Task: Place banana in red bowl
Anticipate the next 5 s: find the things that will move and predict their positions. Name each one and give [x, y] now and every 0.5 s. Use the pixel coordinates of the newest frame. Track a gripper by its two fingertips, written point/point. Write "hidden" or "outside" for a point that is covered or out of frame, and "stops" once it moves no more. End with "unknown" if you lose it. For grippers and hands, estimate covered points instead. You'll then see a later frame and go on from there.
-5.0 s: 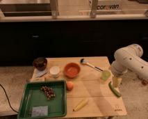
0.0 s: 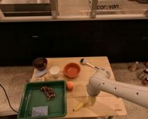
robot's right gripper: [90, 103]/[87, 86] [89, 104]/[86, 87] [88, 105]/[86, 88] [88, 106]/[86, 89] [88, 106]/[86, 90] stops

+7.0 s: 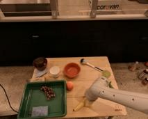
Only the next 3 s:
yellow banana: [81, 105] [79, 103] [80, 101] [80, 99] [81, 96] [82, 94] [83, 91]
robot's right gripper: [86, 104]/[85, 93] [85, 99]/[85, 98] [85, 99]/[85, 98] [91, 99]/[91, 98] [92, 99]/[92, 98] [92, 94]/[92, 93] [91, 89]/[90, 88]

